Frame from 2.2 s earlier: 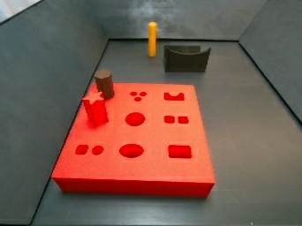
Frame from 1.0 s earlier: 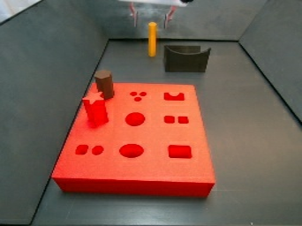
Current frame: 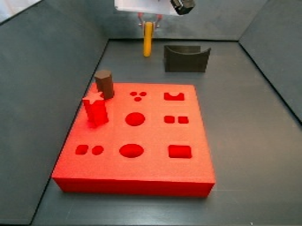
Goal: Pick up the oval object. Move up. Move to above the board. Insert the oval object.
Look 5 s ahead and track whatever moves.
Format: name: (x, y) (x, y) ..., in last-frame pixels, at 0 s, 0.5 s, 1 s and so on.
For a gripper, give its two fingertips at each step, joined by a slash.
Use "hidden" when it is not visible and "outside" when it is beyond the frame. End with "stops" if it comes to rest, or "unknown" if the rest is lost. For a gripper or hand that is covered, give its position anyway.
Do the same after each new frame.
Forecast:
yellow oval peg: (148, 40) (149, 39) (149, 32) (150, 21) (154, 8) (158, 0) hidden hidden hidden hidden hidden
gripper: (155, 37)/(144, 36) (156, 36)/(144, 35) (157, 31)/(146, 30) (158, 17)/(146, 16) outside outside outside outside outside outside outside

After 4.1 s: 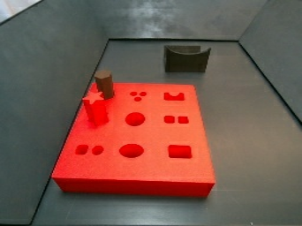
yellow oval peg: hidden hidden hidden (138, 0) (140, 5) (137, 31) (133, 62) (128, 86) (126, 103) (127, 112) (128, 121)
gripper: outside outside outside outside outside (152, 25)/(133, 19) (144, 65)/(134, 54) (133, 92)/(132, 77) (127, 107)/(133, 91) (127, 121)/(134, 102) (128, 129)/(135, 110)

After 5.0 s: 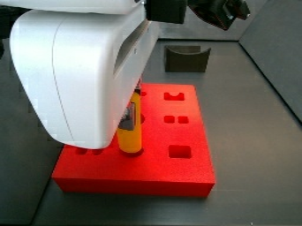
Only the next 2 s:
yellow oval peg: (128, 121) (130, 123) (131, 125) (133, 127) (127, 133)
gripper: (128, 129)/(135, 110) (127, 133)/(134, 114) (134, 132)/(140, 113) (132, 135)/(139, 116) (126, 139)/(132, 120)

